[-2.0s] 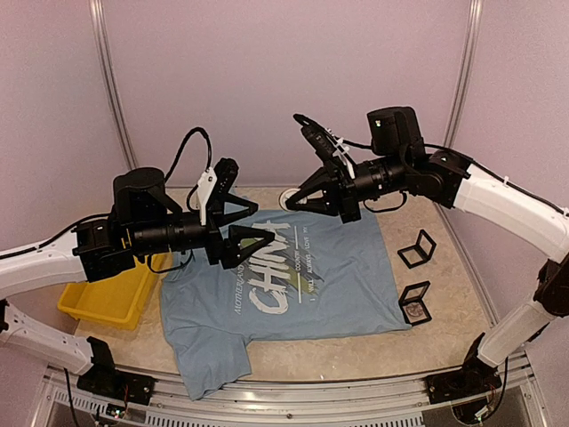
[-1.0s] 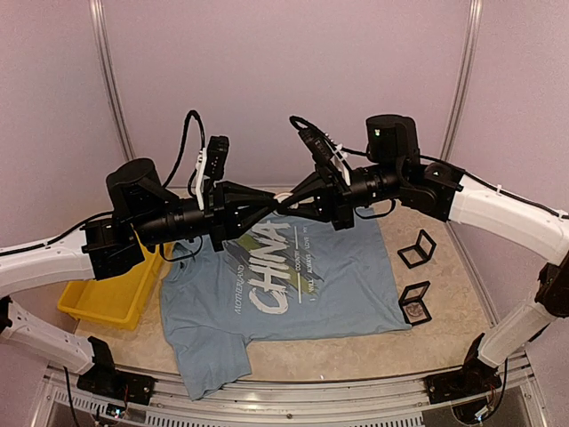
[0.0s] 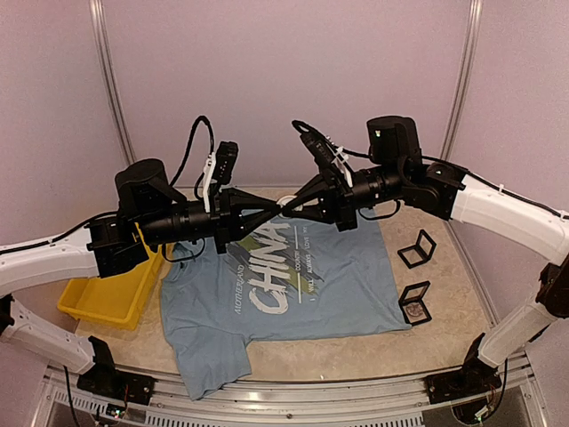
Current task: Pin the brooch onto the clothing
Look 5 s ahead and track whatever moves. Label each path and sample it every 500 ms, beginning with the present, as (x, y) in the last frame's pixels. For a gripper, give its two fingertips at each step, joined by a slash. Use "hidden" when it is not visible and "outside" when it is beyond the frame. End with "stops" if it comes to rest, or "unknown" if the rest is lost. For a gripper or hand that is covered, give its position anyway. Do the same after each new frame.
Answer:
round white brooch: (289, 206) (288, 208) (282, 215) (279, 228) (278, 229) (279, 219) (279, 201) (280, 194) (282, 202) (282, 209) (279, 214)
robot's left gripper: (279, 207)/(279, 208) (278, 207)/(278, 207) (272, 219)/(272, 219) (270, 229)/(270, 229) (270, 230)/(270, 230) (264, 218)/(271, 232) (264, 196)/(270, 212) (274, 201)/(275, 203) (275, 204)/(275, 204) (277, 216)/(277, 217) (276, 214)/(276, 215)
robot's right gripper: (282, 212)/(282, 211) (282, 220)/(280, 208) (289, 217)/(287, 192) (289, 222)/(288, 207) (285, 226)/(285, 224) (282, 222)/(282, 222) (288, 195)/(288, 195) (288, 194)/(288, 194) (288, 202)/(287, 195) (287, 204)/(286, 200) (287, 208)/(287, 208)

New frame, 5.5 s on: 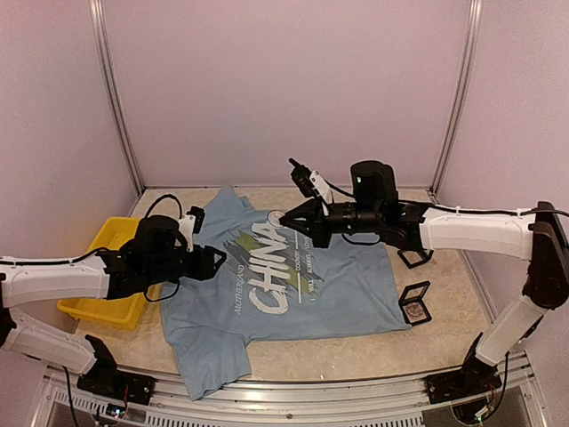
round white brooch: (276, 218) (251, 249) (229, 267) (222, 280) (221, 283) (223, 291) (221, 297) (219, 300) (235, 281) (307, 262) (360, 224)
robot's left gripper: (208, 252)/(225, 255) (195, 297)/(219, 299) (209, 300)/(217, 301) (216, 302)/(216, 302) (220, 295)/(220, 295) (220, 294)/(220, 294) (215, 292)/(222, 293) (195, 291)/(206, 293) (199, 291)/(213, 295) (207, 267)/(223, 271) (304, 273)/(314, 280)
robot's right gripper: (281, 221)/(281, 221) (255, 252)/(255, 252) (233, 269)/(233, 269) (226, 282)/(226, 282) (226, 287)/(226, 287) (228, 293)/(228, 293) (226, 299)/(226, 298) (223, 307)/(223, 306) (237, 290)/(238, 290) (311, 262)/(311, 261) (364, 226)/(364, 225)

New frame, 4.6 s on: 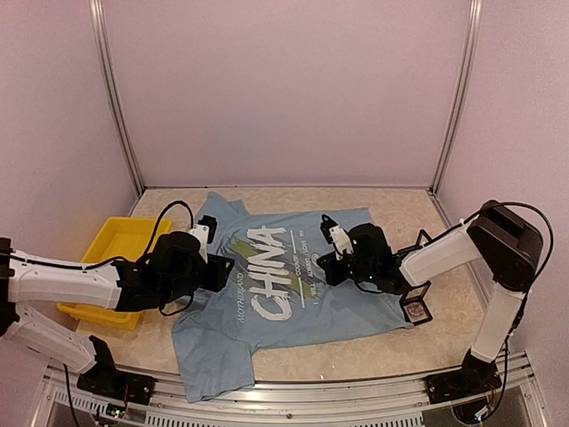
round white brooch: (317, 260) (362, 223) (371, 215) (342, 229) (295, 253) (266, 271) (256, 282) (254, 290) (251, 294) (250, 301) (249, 302)
light blue printed T-shirt: (276, 287) (283, 287) (299, 287) stops
open black display case with a badge: (415, 303) (418, 303) (426, 302) stops
robot's left gripper: (217, 259)/(233, 263) (310, 279)/(320, 286) (360, 276)/(368, 285) (298, 257)/(312, 271) (236, 292)/(252, 306) (235, 301)/(251, 317) (234, 309)/(245, 319) (243, 312)/(244, 312) (245, 306)/(245, 306) stops
robot's right gripper: (318, 261)/(318, 261) (365, 225)/(366, 225) (374, 218)/(374, 218) (359, 213)/(359, 213) (298, 254)/(298, 254) (267, 275)/(267, 275) (260, 286)/(260, 286) (258, 295)/(258, 295) (257, 298)/(257, 298) (256, 304)/(256, 304) (253, 306)/(253, 305)

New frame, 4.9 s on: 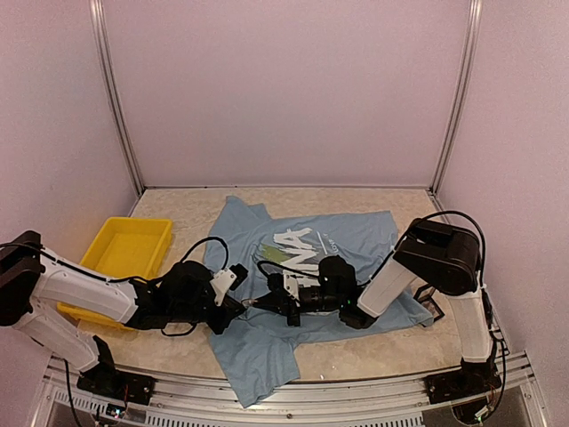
round white brooch: (249, 302) (248, 302) (257, 296) (257, 294) (257, 293) (256, 294) (255, 296) (254, 299) stops
robot's left gripper: (242, 307)/(244, 309) (236, 300)/(245, 309) (242, 306)/(253, 317) (252, 303)/(252, 304) (251, 302)/(252, 302) (251, 302)/(251, 302) (250, 306)/(250, 307) (237, 304)/(246, 313) (236, 292)/(245, 303) (244, 298)/(250, 307) (251, 306)/(252, 307)
robot's right gripper: (254, 306)/(254, 305) (253, 305)/(253, 304) (262, 299)/(262, 299) (263, 296)/(263, 296) (265, 294)/(265, 294) (262, 297)/(262, 296) (260, 299)/(260, 298) (259, 302)/(259, 301) (259, 305)/(259, 305) stops

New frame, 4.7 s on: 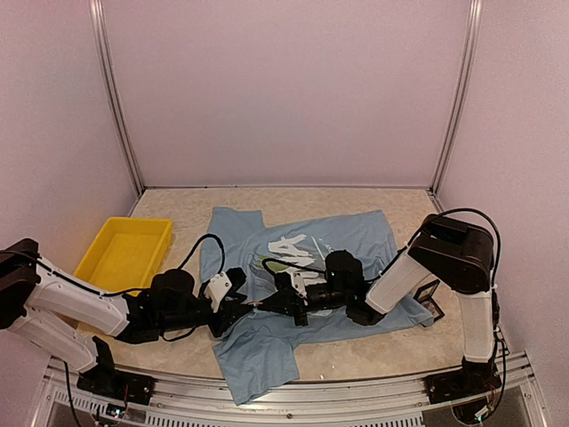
round white brooch: (254, 303) (256, 303) (256, 298) (254, 297) (254, 295) (251, 288) stops
robot's left gripper: (247, 298)/(252, 307) (252, 307)/(252, 308) (251, 301)/(251, 302) (250, 302)/(251, 302) (249, 298)/(250, 298) stops
robot's right gripper: (259, 308)/(259, 307) (259, 307)/(259, 304) (268, 314)/(268, 302) (262, 311)/(262, 305) (261, 315)/(261, 309) (252, 315)/(254, 303) (249, 303)/(249, 303) (249, 309)/(250, 305) (263, 307)/(258, 291) (264, 307)/(258, 290) (265, 304)/(260, 282)

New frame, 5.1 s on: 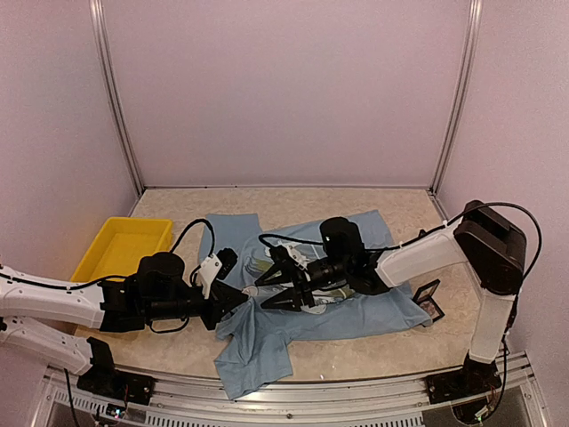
robot's left gripper: (246, 296)/(247, 297) (247, 297)/(247, 298) (247, 298)/(247, 298) (246, 298)/(246, 299) (244, 302)/(244, 303) (245, 302)/(245, 302) (237, 300)/(240, 305) (242, 306)/(245, 310) stops
robot's right gripper: (263, 305)/(258, 284) (256, 302)/(253, 293) (253, 298)/(250, 291) (249, 297)/(248, 292) (251, 298)/(251, 297) (252, 299)/(252, 299) (252, 301)/(252, 301) (253, 303)/(253, 302) (254, 303)/(254, 303) (259, 313)/(254, 296) (254, 310)/(249, 295)

